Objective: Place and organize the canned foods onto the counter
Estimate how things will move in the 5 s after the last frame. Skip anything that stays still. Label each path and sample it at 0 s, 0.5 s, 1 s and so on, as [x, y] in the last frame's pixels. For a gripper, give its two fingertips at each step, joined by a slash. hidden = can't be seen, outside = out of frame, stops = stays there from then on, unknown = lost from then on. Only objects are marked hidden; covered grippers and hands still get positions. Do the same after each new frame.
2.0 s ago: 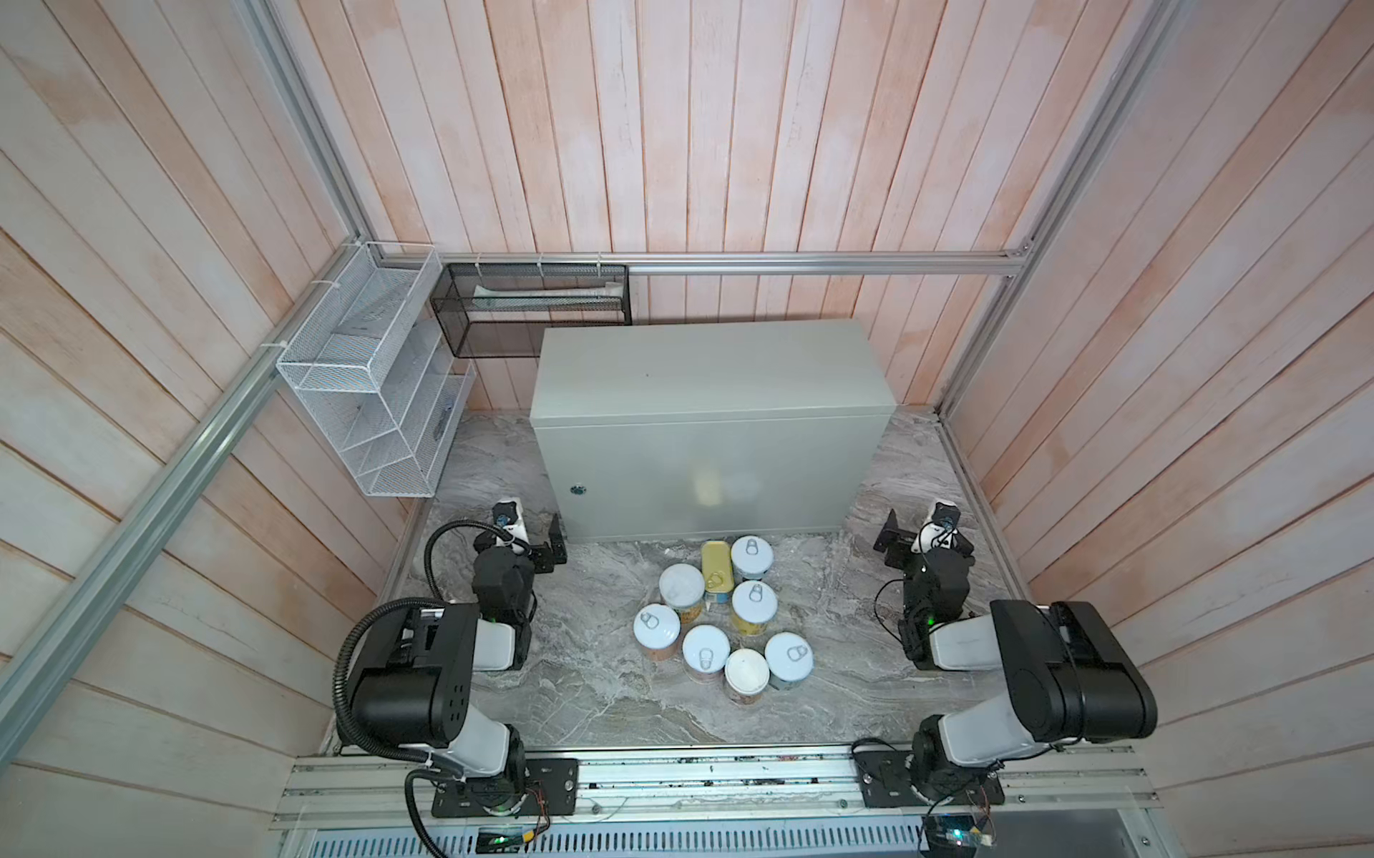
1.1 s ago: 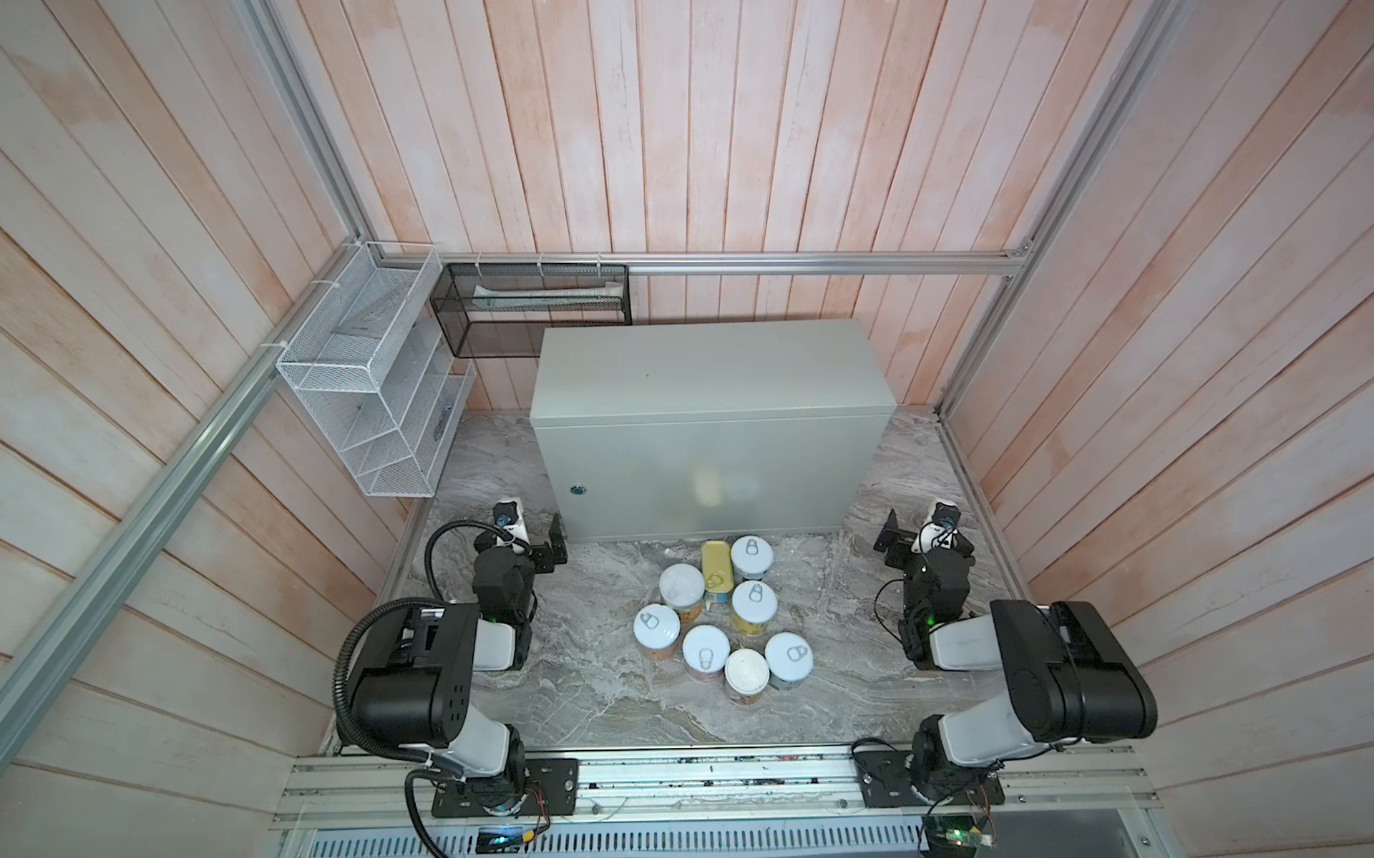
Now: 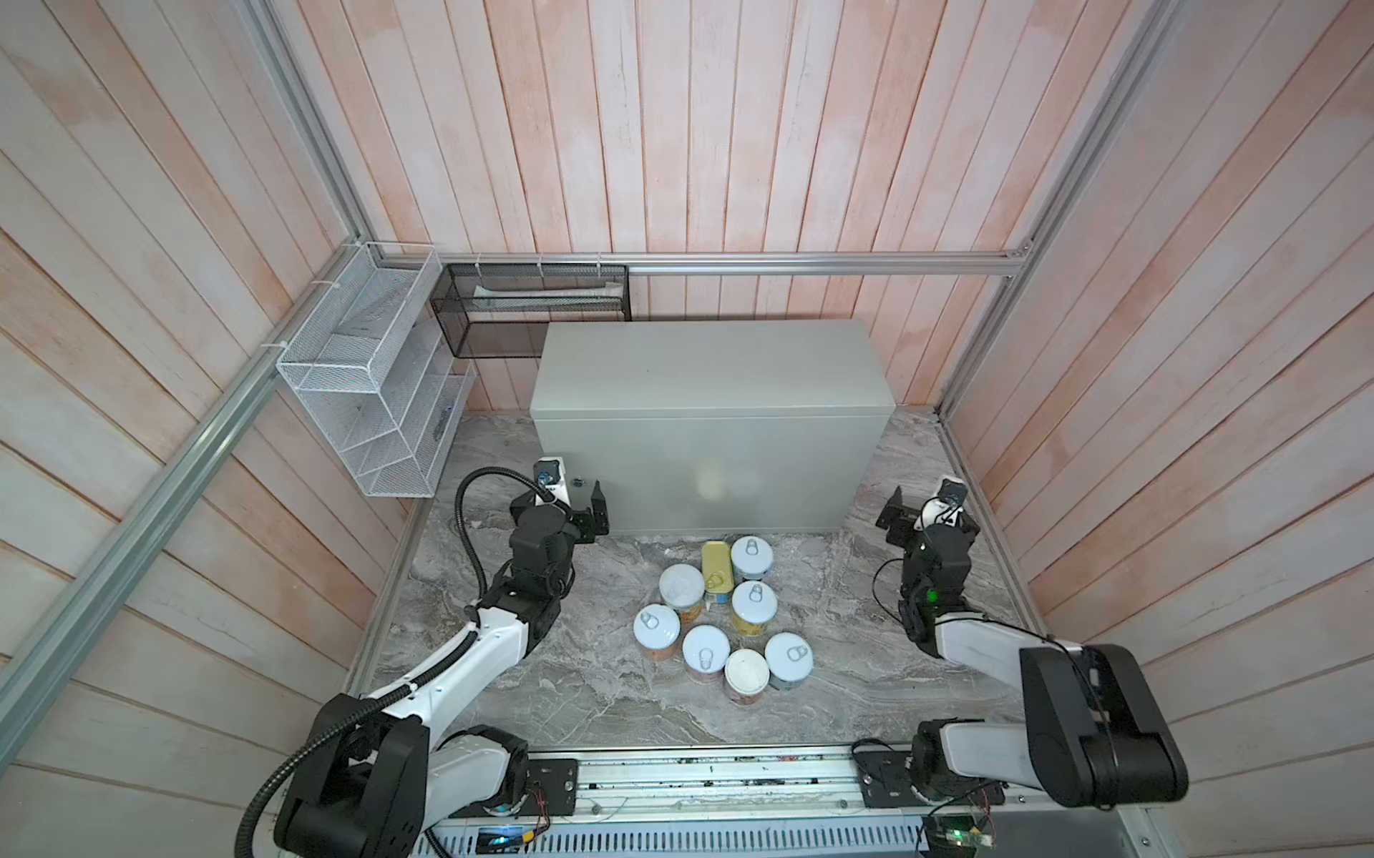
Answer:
yellow can with white plastic lid: [683, 594] [683, 594] [683, 594] [683, 594] [683, 594] [683, 594] [682, 594] [679, 591] [666, 580] [659, 574] [657, 571]
robot's left gripper: [541, 487]/[598, 485] [574, 506]/[631, 510] [576, 523]/[634, 525] [583, 558]/[639, 557] [607, 594]/[663, 596] [584, 609]/[639, 600] [566, 593]/[621, 578] [561, 576]/[617, 562] [562, 575]/[618, 563] [562, 578]/[618, 569] [551, 576]/[608, 564]
robot's right gripper: [899, 489]/[956, 507] [901, 488]/[955, 511] [846, 500]/[898, 510] [769, 541]/[818, 534] [751, 554]/[795, 540] [699, 598]/[740, 572] [674, 601]/[716, 579] [657, 600]/[700, 576] [666, 601]/[699, 583] [664, 590]/[700, 572] [638, 582]/[678, 559]

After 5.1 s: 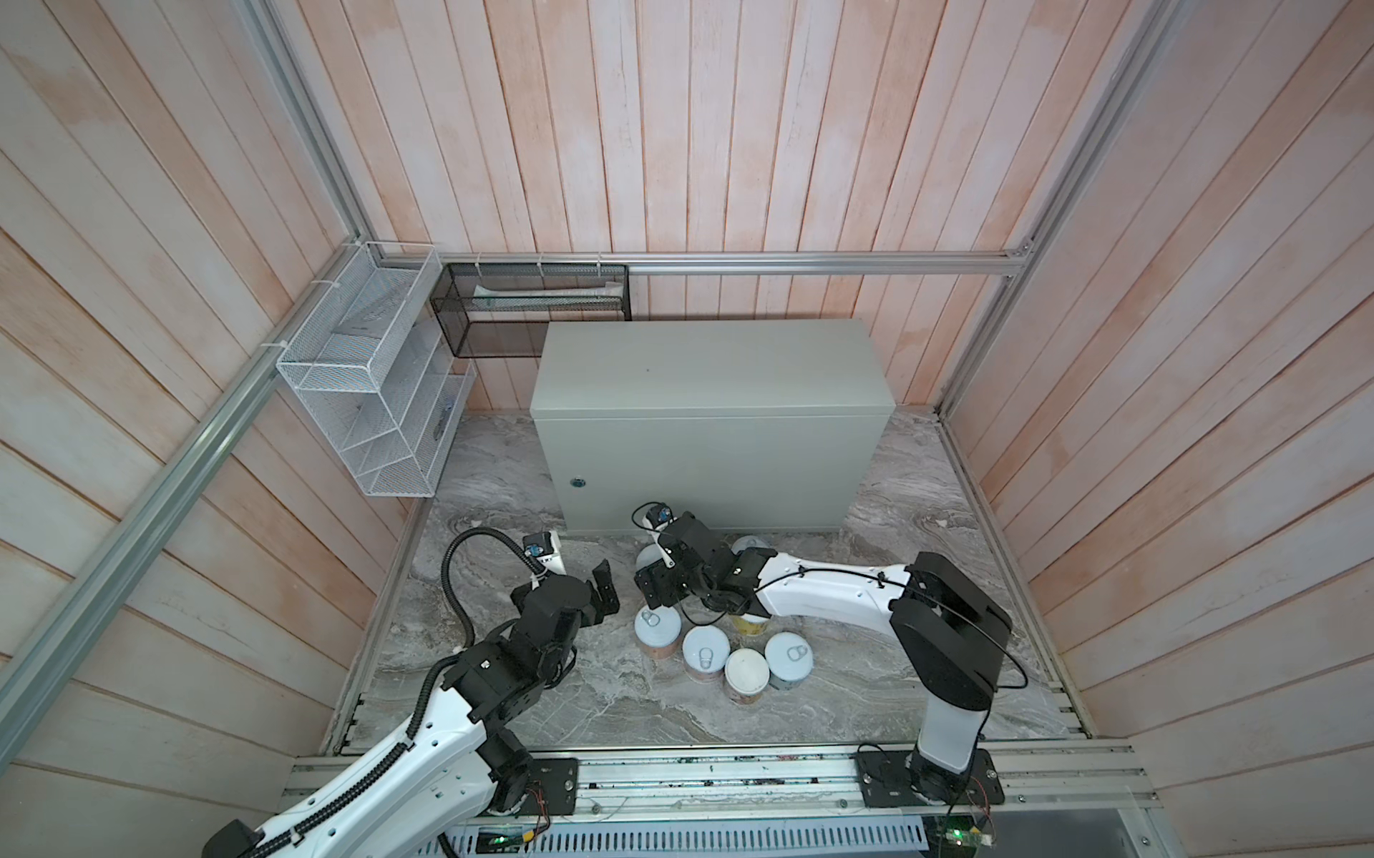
yellow can with white plastic lid: [657, 571] [657, 571] [659, 568] [673, 556] [695, 536] [714, 543] [720, 554] [720, 557] [720, 554] [721, 549] [712, 540]
robot's left gripper: [550, 577]/[607, 565] [545, 584]/[602, 572] [548, 584]/[605, 574] [565, 577]/[621, 575] [603, 565]/[656, 577] [663, 563]/[706, 596] [683, 555]/[723, 594] [700, 544]/[736, 586] [713, 542]/[743, 577] [713, 539]/[743, 570] [694, 534]/[727, 558]
robot's right gripper: [635, 581]/[675, 558] [634, 574]/[671, 553] [637, 572]/[672, 553] [650, 565]/[685, 547] [680, 530]/[716, 517] [702, 537]/[735, 524] [710, 551]/[740, 538] [712, 554]/[739, 542] [712, 548]/[737, 538] [712, 540]/[737, 532] [727, 532]/[753, 520]

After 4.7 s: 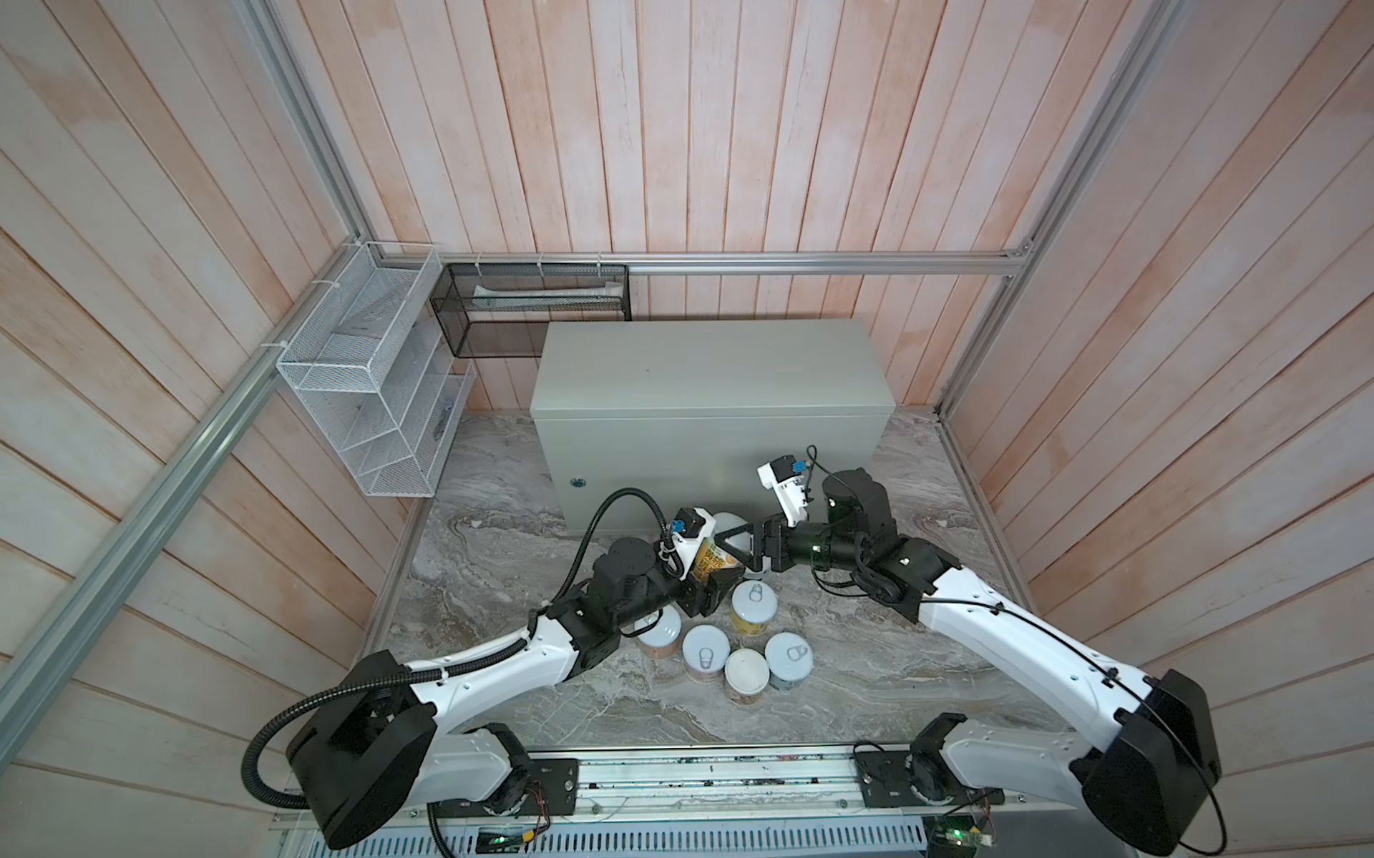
yellow can with white plastic lid: [721, 547] [704, 533] [681, 472] [653, 380] [608, 317] [601, 311] [588, 322] stops
robot's left gripper: [711, 538]/[742, 568] [688, 535]/[722, 558] [686, 491]/[724, 514] [653, 380]/[699, 396] [585, 317]/[631, 325] [576, 309]/[621, 318] [567, 321]/[608, 329] [572, 316]/[610, 326] [567, 318]/[617, 333] [544, 316]/[601, 327] [540, 326]/[602, 329]
robot's right gripper: [716, 539]/[742, 530] [738, 532]/[767, 518] [760, 540]/[791, 525] [774, 550]/[805, 534] [776, 558]/[810, 543] [774, 562]/[809, 550] [774, 564]/[809, 554] [774, 566]/[809, 557] [776, 564]/[811, 556] [781, 560]/[822, 553] [790, 557]/[833, 551]

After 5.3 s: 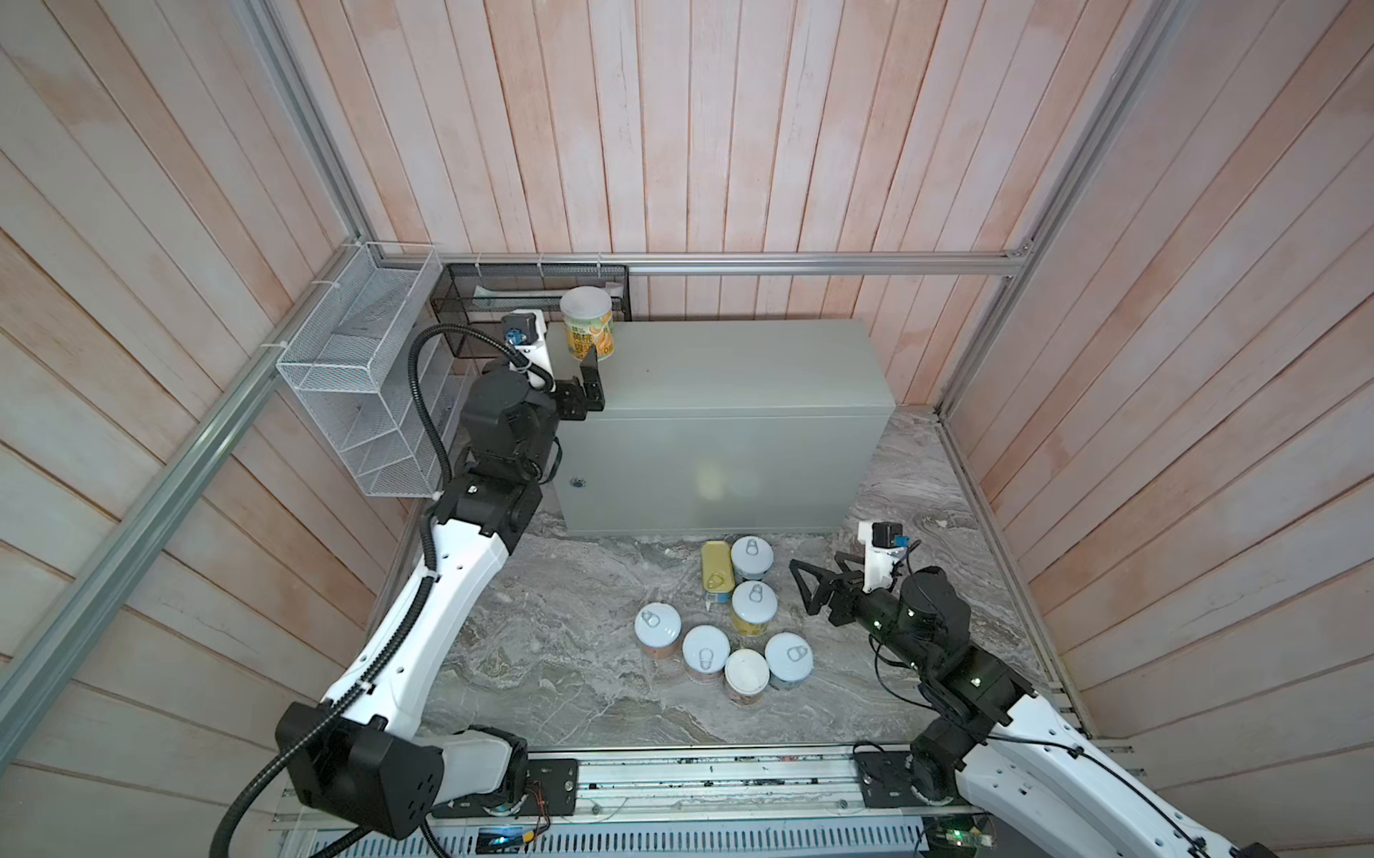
pink can with pull-tab lid: [657, 631] [657, 631] [657, 631] [657, 631] [657, 631] [657, 631] [657, 631] [657, 628] [657, 620] [663, 601] [676, 583]
robot's left gripper: [527, 349]/[594, 350] [531, 449]/[594, 450] [545, 505]/[603, 506] stops
robot's right gripper: [793, 562]/[836, 556] [766, 586]/[809, 574] [704, 608]/[745, 584] [678, 632]/[714, 603] [652, 636]/[687, 603] [639, 641]/[675, 606] [645, 643]/[679, 610] [641, 640]/[673, 608] [643, 632]/[673, 603] [646, 613]/[678, 586] [660, 594]/[692, 572]

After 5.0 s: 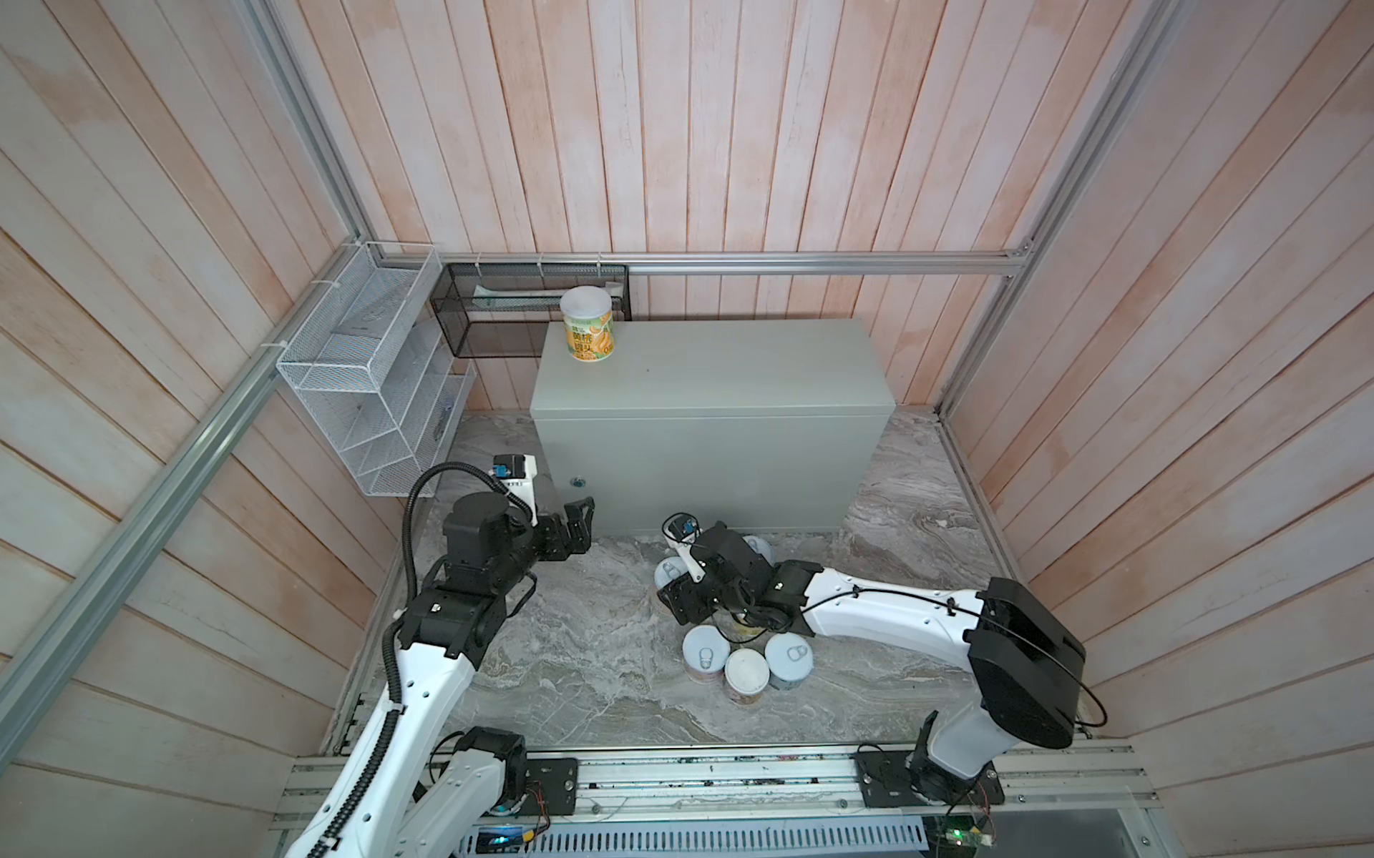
pink can with pull-tab lid: [676, 583] [698, 565] [736, 550] [761, 546] [767, 546] [765, 549] [761, 551] stops
robot's left gripper: [538, 506]/[592, 504] [545, 505]/[598, 506] [572, 504]/[624, 514] [653, 521]/[700, 547] [700, 523]/[740, 565] [719, 526]/[753, 572] [737, 529]/[768, 576] [745, 530]/[774, 576] [744, 533]/[773, 577] [750, 538]/[772, 573] [751, 535]/[776, 566]
robot's right gripper: [660, 594]/[692, 572] [680, 572]/[713, 553] [724, 551]/[758, 538] [756, 544]/[788, 533] [770, 546]/[798, 537] [766, 551]/[792, 542] [762, 553]/[787, 545] stops

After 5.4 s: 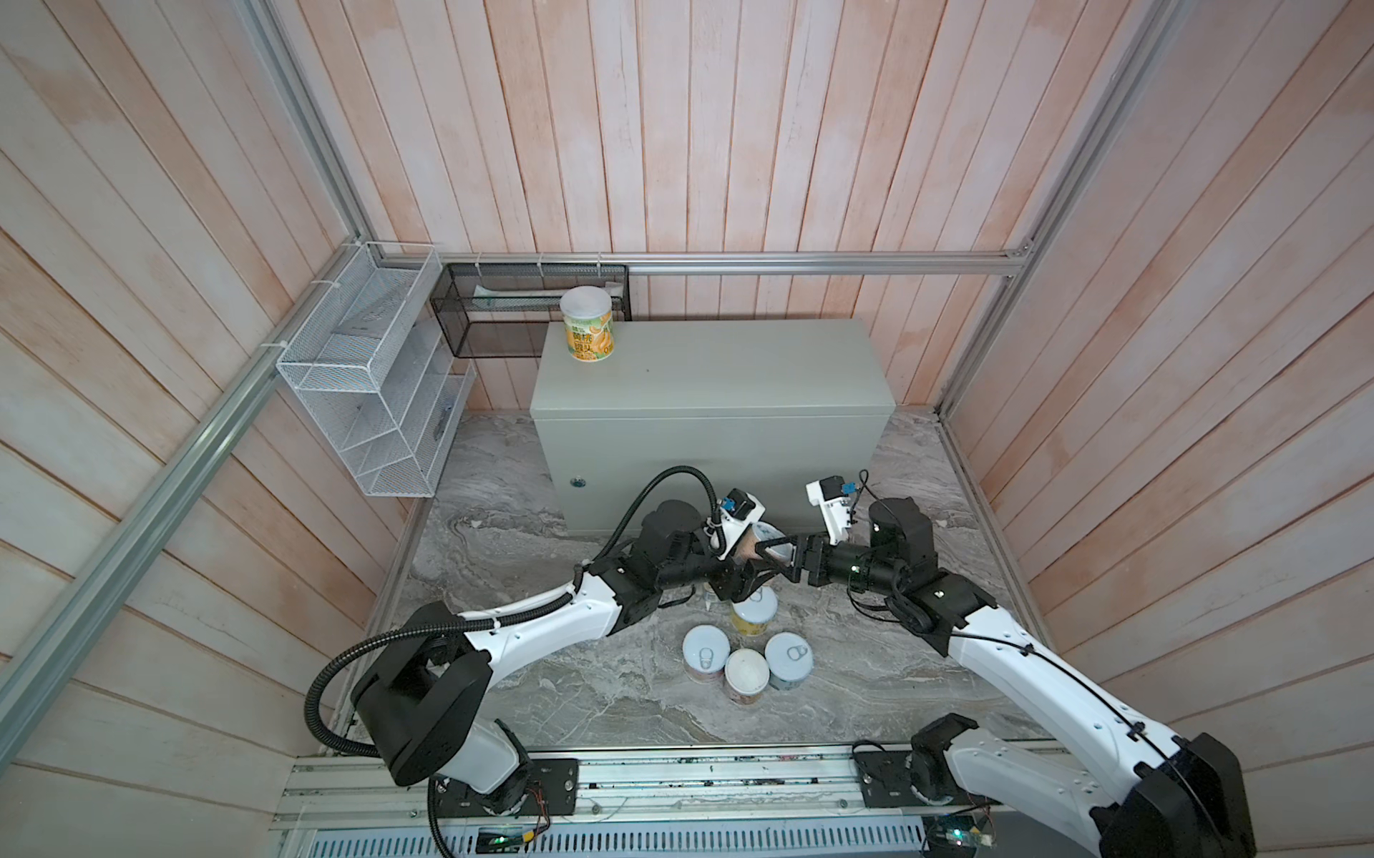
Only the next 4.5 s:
pink can with pull-tab lid: [754, 549] [745, 546] [731, 547] [716, 545] [702, 543] [715, 485] [659, 405] [629, 376] [599, 347] [595, 341]
robot's left gripper: [753, 536]/[778, 566] [739, 532]/[768, 556] [719, 530]/[752, 551] [701, 534]/[734, 556] [690, 529]/[725, 552] [699, 471]/[738, 493] [641, 396]/[684, 407] [578, 344]/[624, 348] stops
robot's right gripper: [757, 547]/[779, 545] [761, 544]/[785, 539] [761, 546]/[786, 541] [760, 554]/[793, 550] [761, 549]/[793, 545] [772, 537]/[799, 527] [785, 543]/[814, 522] [783, 551]/[813, 528] stops

